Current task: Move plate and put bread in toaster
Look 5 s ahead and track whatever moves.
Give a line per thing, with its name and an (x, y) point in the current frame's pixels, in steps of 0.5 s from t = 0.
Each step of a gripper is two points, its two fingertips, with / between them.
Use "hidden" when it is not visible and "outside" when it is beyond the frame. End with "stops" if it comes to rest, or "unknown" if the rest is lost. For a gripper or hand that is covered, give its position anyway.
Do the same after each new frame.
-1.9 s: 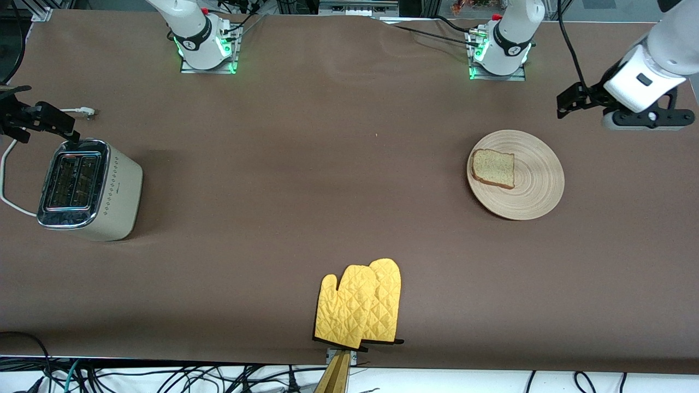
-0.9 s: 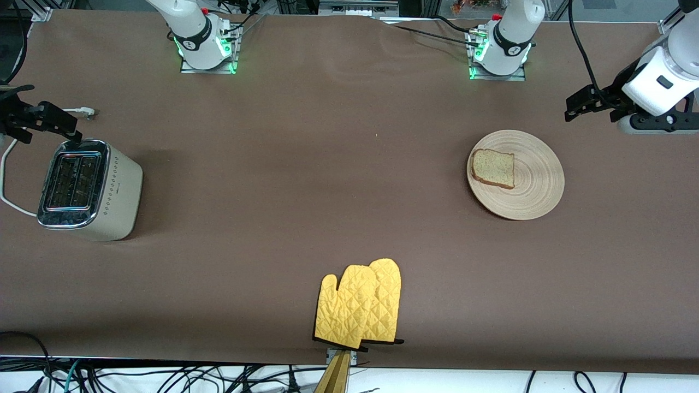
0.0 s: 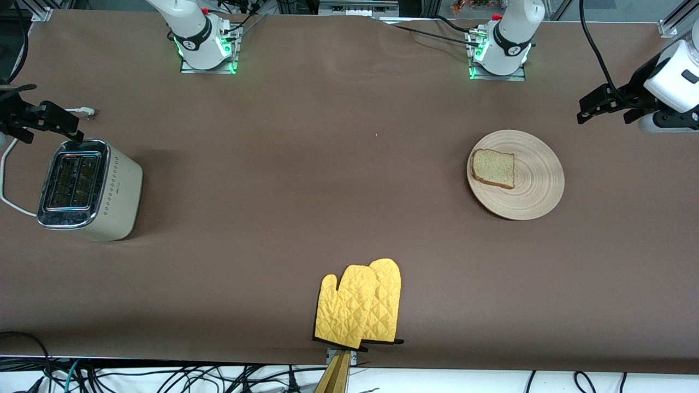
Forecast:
robot's left gripper: (580, 119)/(623, 119) (580, 121)/(623, 120) (581, 121)/(624, 121) (581, 122)/(624, 121) (581, 122)/(624, 121) (580, 121)/(623, 121) (581, 148)/(621, 146) (613, 157)/(638, 160) (587, 162)/(599, 167) (569, 168)/(576, 173) (553, 171)/(557, 176)

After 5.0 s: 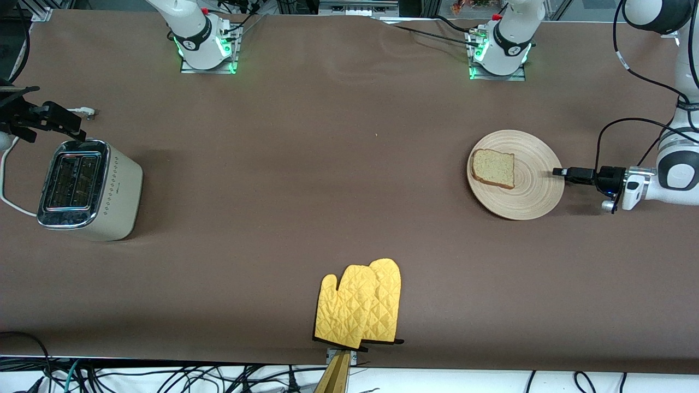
round wooden plate: (516, 175) (513, 175) (483, 180) (444, 187) (397, 190) (341, 187) (315, 186) stops
slice of bread: (494, 168) (490, 169) (461, 175) (422, 183) (377, 187) (321, 185) (297, 186) stops
robot's left gripper: (553, 171)/(557, 176) (541, 173)/(542, 175) (534, 176)/(534, 177) (501, 189)/(501, 190) (411, 194)/(411, 195) (352, 184)/(354, 185) (343, 184)/(346, 185) (367, 198)/(380, 203) (434, 196)/(453, 207) (510, 194)/(534, 208) (559, 167)/(594, 178)
robot's right gripper: (36, 138)/(82, 138) (36, 138)/(82, 138) (36, 138)/(82, 138) (37, 138)/(82, 138) (38, 140)/(83, 140) (41, 143)/(85, 143) (44, 144)/(88, 144) (84, 145)/(127, 145) (205, 163)/(236, 165) (267, 180)/(283, 180) (264, 187)/(279, 186)

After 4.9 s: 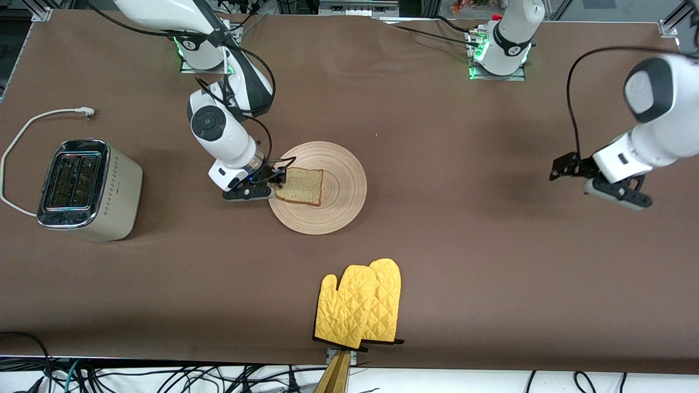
slice of bread: (299, 186) (299, 186) (299, 186) (295, 185) (269, 177) (192, 179) (101, 178) (63, 173) (65, 177) (72, 182) (74, 184)
robot's left gripper: (553, 176)/(586, 188) (565, 137)/(605, 144) (563, 132)/(605, 137) (574, 126)/(618, 131) (574, 129)/(619, 133) (576, 128)/(621, 131) stops
robot's right gripper: (265, 187)/(280, 186) (265, 190)/(278, 189) (269, 192)/(281, 191) (276, 193)/(278, 193) (259, 183)/(260, 183) (163, 177)/(164, 177) (47, 178)/(49, 178) (23, 173)/(25, 173) (20, 172)/(22, 172) (28, 180)/(30, 180) (27, 188)/(48, 187)

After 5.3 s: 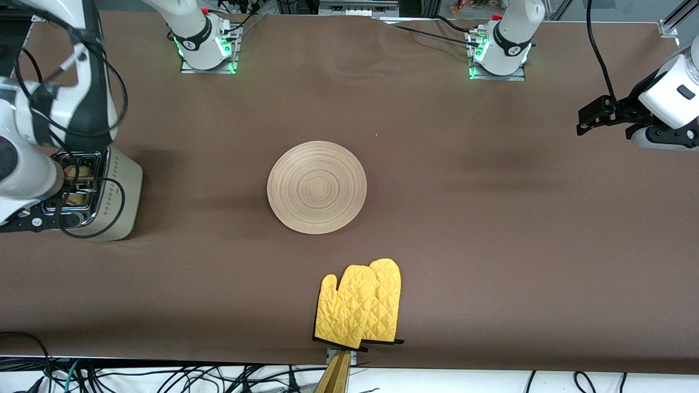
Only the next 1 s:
robot's right gripper: (41, 189)/(82, 188) (98, 169)/(139, 163) (81, 153)/(124, 146)

